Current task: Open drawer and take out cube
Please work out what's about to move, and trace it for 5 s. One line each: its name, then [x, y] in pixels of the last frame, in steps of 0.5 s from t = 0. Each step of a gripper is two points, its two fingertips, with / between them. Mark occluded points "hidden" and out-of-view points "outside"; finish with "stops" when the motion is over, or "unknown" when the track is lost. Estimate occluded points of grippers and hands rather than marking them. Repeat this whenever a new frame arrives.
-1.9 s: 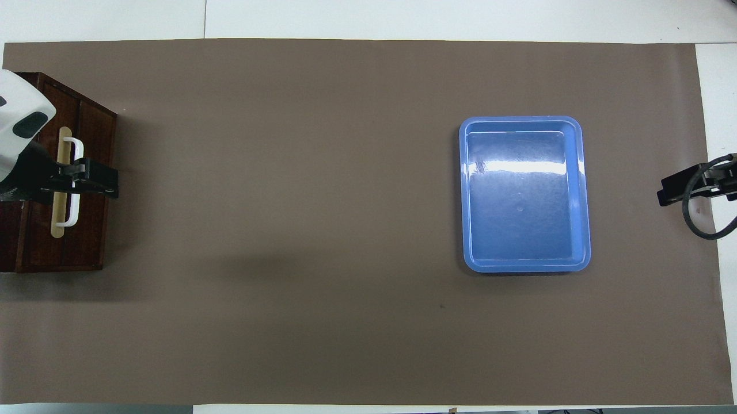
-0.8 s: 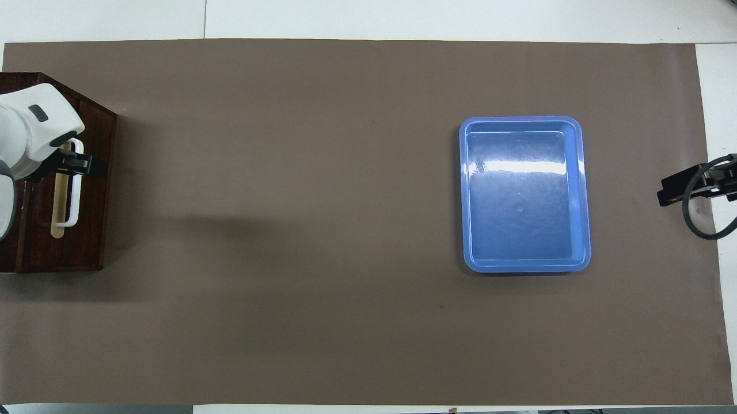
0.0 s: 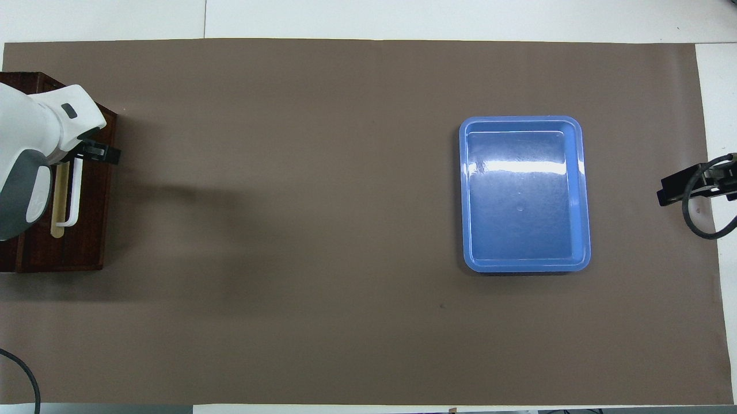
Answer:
wooden drawer with white handle: [16, 179] [16, 179] [16, 179] [16, 179] [18, 179] [46, 179] [80, 179] [90, 179] stops
robot's left gripper: [110, 157]/[57, 145] [112, 158]/[60, 145] [127, 162]/[76, 149] [125, 165]/[75, 148] [122, 166]/[72, 150] [174, 166]/[125, 152] [207, 171]/[159, 159] [128, 127]/[72, 135] [101, 143]/[51, 161] [112, 164]/[67, 184] [103, 160]/[75, 172]

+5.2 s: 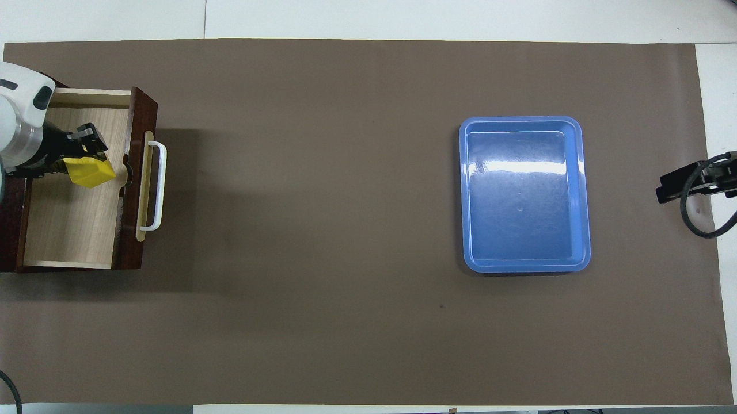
yellow cube: [89, 169] [206, 167] [317, 189] [333, 198] [341, 205] [357, 211] [362, 215] stops
robot's left gripper: [98, 147]/[68, 160] [210, 147]/[191, 173] [308, 166]/[303, 198] [327, 187]/[325, 220] [331, 189]/[330, 221] [347, 194]/[348, 225] [351, 201]/[353, 232] stops
robot's right gripper: [727, 189]/[663, 194] [717, 195]/[655, 197] [621, 221]/[574, 195] [490, 220]/[465, 179] [422, 225]/[410, 179] [386, 233]/[376, 186] [374, 240]/[364, 191] [374, 242]/[365, 192] [373, 247]/[364, 197] [372, 247]/[363, 197] [368, 234]/[363, 204]

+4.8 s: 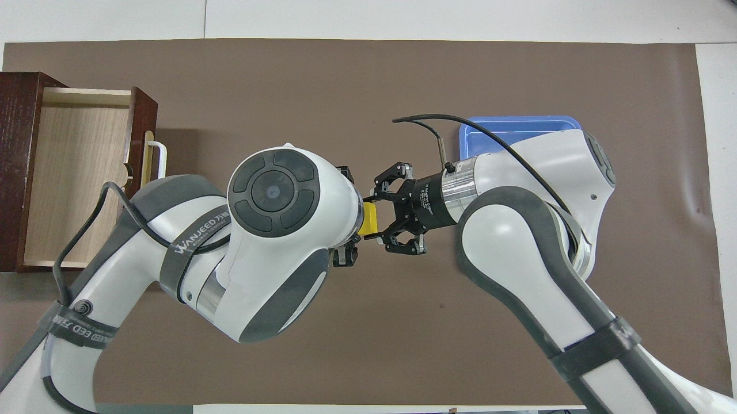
wooden drawer with white handle: [90, 179] [90, 179] [90, 179] [89, 179] [85, 179] [55, 179] [24, 179] [16, 179] stops
yellow cube: [362, 219] [365, 216] [376, 205] [413, 188] [473, 180] [504, 168] stops
robot's left gripper: [351, 203]/[353, 233] [350, 198]/[353, 235] [267, 146]/[278, 200] [182, 147]/[183, 196] [137, 144]/[133, 192] [115, 144]/[111, 192] [50, 147]/[46, 195] [49, 147]/[43, 195] [68, 136]/[55, 186] [104, 155]/[69, 198] [111, 181]/[49, 202]
robot's right gripper: [368, 236]/[363, 203] [368, 236]/[363, 205] [372, 232]/[367, 201] [421, 200]/[419, 169] [493, 190]/[490, 161] [511, 182]/[508, 157] [507, 174]/[504, 150] [506, 176]/[502, 153] [505, 174]/[501, 151] [509, 181]/[504, 142] [530, 168]/[518, 126]

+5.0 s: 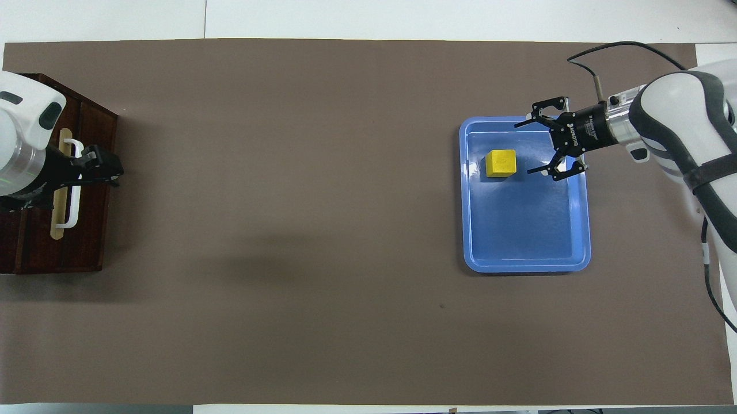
robot's left gripper: [111, 184]/[48, 202] [125, 198]/[61, 210] [125, 200]/[61, 211] [132, 211]/[70, 221] [140, 213]/[81, 220] [122, 213]/[60, 223] stops
robot's right gripper: [534, 167]/[520, 125] [592, 173]/[562, 131] [645, 182]/[596, 159] [718, 196]/[654, 197] [727, 180]/[660, 185] [725, 175]/[658, 180] [724, 177]/[658, 182] [726, 177]/[659, 182] [718, 176]/[652, 183] stops

